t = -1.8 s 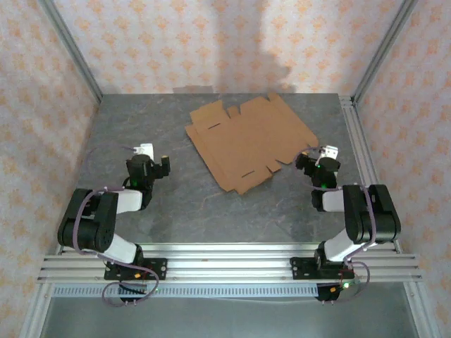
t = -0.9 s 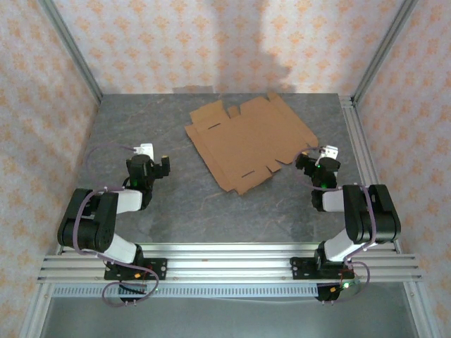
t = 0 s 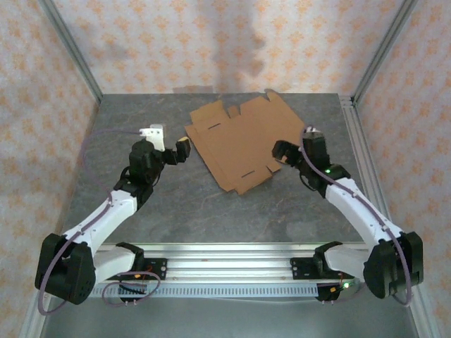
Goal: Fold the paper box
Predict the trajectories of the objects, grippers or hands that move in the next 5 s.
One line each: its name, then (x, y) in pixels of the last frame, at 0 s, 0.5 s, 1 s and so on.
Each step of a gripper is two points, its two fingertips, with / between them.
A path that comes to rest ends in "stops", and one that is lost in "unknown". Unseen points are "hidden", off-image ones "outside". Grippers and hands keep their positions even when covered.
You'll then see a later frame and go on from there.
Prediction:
brown cardboard box: (247, 141) (247, 141) (247, 140) (254, 134) (241, 141) (228, 149) (216, 156) (216, 156) (216, 156) (211, 156) (207, 155)
robot's left gripper: (160, 137)/(185, 138) (155, 142)/(180, 143) (153, 146)/(178, 147) (152, 151)/(178, 151) (150, 149)/(176, 149) (151, 151)/(177, 150) (165, 141)/(188, 136) (178, 143)/(196, 135) (178, 145)/(196, 135) (175, 155)/(193, 144) (182, 174)/(201, 165)
robot's right gripper: (280, 146)/(303, 155) (261, 170)/(277, 178) (263, 174)/(266, 176) (276, 161)/(276, 161) (282, 173)/(283, 173) (266, 142)/(266, 142) (259, 129)/(281, 123) (258, 163)/(273, 172) (255, 170)/(263, 177) (256, 162)/(256, 162) (250, 135)/(258, 137)

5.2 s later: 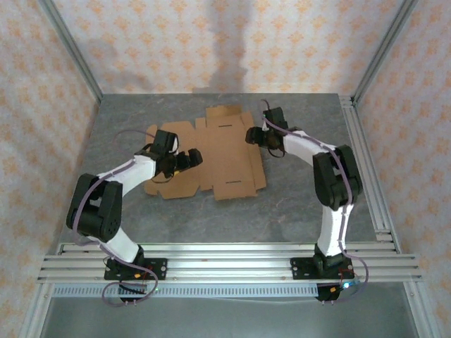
brown cardboard box: (207, 155) (207, 154) (204, 157) (199, 161) (198, 161) (197, 162) (195, 164) (198, 167) (202, 170) (204, 170) (206, 170)
robot's left gripper: (179, 169)/(199, 160) (177, 157)/(193, 150) (176, 171)/(190, 162) (174, 176)/(189, 167) (174, 176)/(189, 166) (172, 178)/(188, 168) (170, 177)/(187, 167) (162, 167)/(183, 156) (154, 155)/(173, 143) (161, 139)/(180, 131) (173, 144)/(189, 136)
robot's right gripper: (249, 137)/(262, 140) (251, 153)/(262, 157) (250, 146)/(253, 147) (246, 144)/(254, 144) (246, 149)/(251, 148) (243, 149)/(248, 148) (243, 149)/(243, 149) (246, 146)/(246, 146) (245, 140)/(245, 140) (247, 140)/(247, 140) (249, 139)/(249, 139)

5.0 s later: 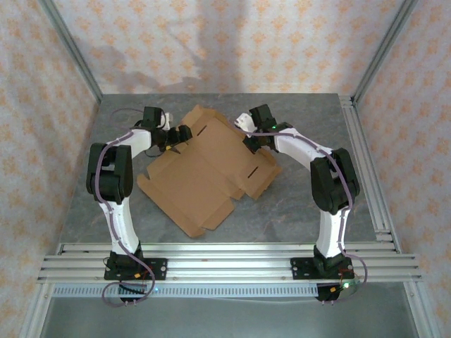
robot's left gripper: (174, 143)/(190, 136) (182, 141)/(198, 136) (190, 143)/(205, 139) (190, 147)/(205, 142) (184, 143)/(201, 137) (182, 118)/(200, 111) (189, 110)/(206, 104) (194, 112)/(212, 108) (201, 118)/(216, 115) (207, 118)/(215, 114) (209, 118)/(216, 114)

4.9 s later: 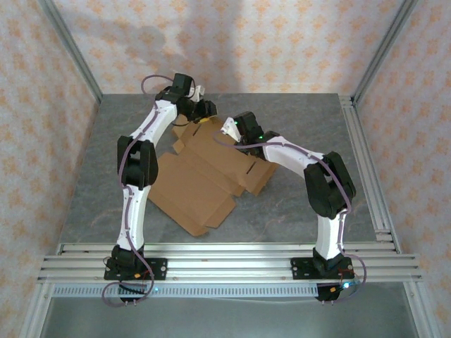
brown cardboard box: (206, 170) (206, 171) (208, 172) (209, 170) (209, 168) (209, 169) (208, 171) (208, 171) (208, 170) (202, 168) (201, 162)
robot's left gripper: (209, 117)/(216, 114) (208, 119)/(217, 115) (193, 117)/(212, 111) (166, 124)/(186, 117) (169, 128)/(188, 118) (198, 122)/(211, 107) (202, 123)/(211, 109) (206, 122)/(213, 110) (211, 118)/(214, 113) (213, 116)/(213, 115) (216, 114)/(216, 114)
robot's right gripper: (243, 136)/(243, 136) (244, 136)/(244, 136) (244, 136)/(244, 136) (244, 136)/(244, 136) (245, 133)/(245, 133) (241, 132)/(241, 132) (239, 132)/(239, 132) (238, 132)/(238, 132) (238, 131)/(238, 131) (230, 140)/(238, 123) (235, 133)/(252, 119)

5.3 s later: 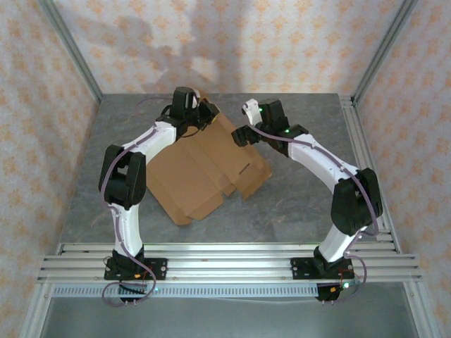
brown cardboard box: (200, 159) (201, 155) (199, 153) (197, 154) (194, 156) (193, 158) (195, 162) (202, 167) (207, 162) stops
robot's left gripper: (218, 112)/(218, 111) (221, 109)/(221, 109) (217, 103)/(217, 103) (212, 110)/(212, 110) (209, 110)/(209, 110) (209, 112)/(209, 112) (206, 115)/(207, 111) (204, 117)/(206, 111) (205, 108)/(206, 106) stops
robot's right gripper: (235, 133)/(253, 123) (232, 136)/(249, 127) (231, 136)/(247, 127) (227, 136)/(244, 125) (219, 137)/(228, 122) (220, 134)/(223, 125) (222, 126)/(222, 126) (228, 128)/(228, 127) (228, 122)/(228, 122) (230, 121)/(230, 121) (224, 120)/(228, 107)

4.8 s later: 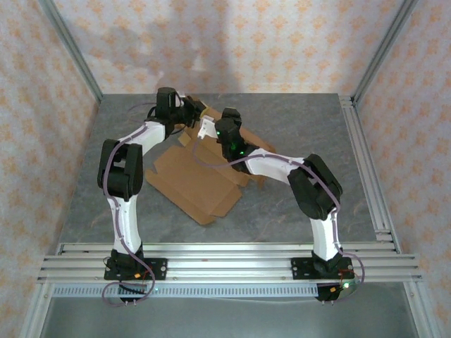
brown cardboard box: (207, 162) (208, 160) (206, 161) (213, 156) (218, 152) (220, 156) (221, 158) stops
robot's left gripper: (207, 108)/(207, 108) (206, 107)/(206, 107) (205, 107)/(205, 107) (203, 108)/(204, 103) (175, 115)/(185, 97) (155, 128)/(169, 111) (161, 126)/(176, 115) (186, 108)/(199, 97) (199, 115)/(206, 110) (201, 116)/(207, 112) (171, 122)/(191, 112)
robot's right gripper: (225, 122)/(228, 110) (222, 117)/(224, 106) (222, 116)/(224, 109) (223, 113)/(223, 112) (225, 109)/(225, 109) (228, 116)/(228, 115) stops

